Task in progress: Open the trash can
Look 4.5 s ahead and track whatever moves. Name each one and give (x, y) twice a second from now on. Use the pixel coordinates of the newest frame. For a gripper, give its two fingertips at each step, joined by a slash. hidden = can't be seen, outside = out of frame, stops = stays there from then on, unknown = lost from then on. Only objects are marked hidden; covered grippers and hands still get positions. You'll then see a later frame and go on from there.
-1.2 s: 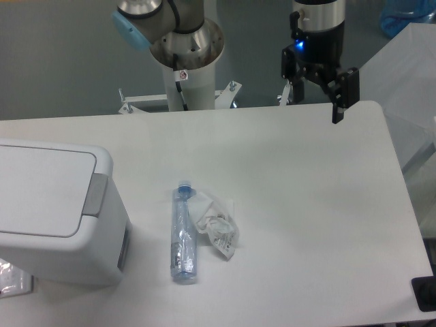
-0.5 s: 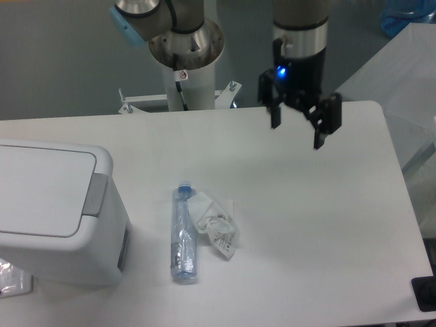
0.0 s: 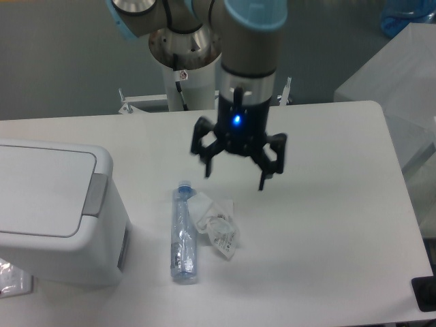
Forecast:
gripper: (255, 186)/(206, 174) (209, 210)/(158, 209) (191, 203)/(139, 200) (172, 199)/(120, 195) (162, 201)/(109, 197) (160, 201)/(108, 198) (156, 202)/(104, 198) stops

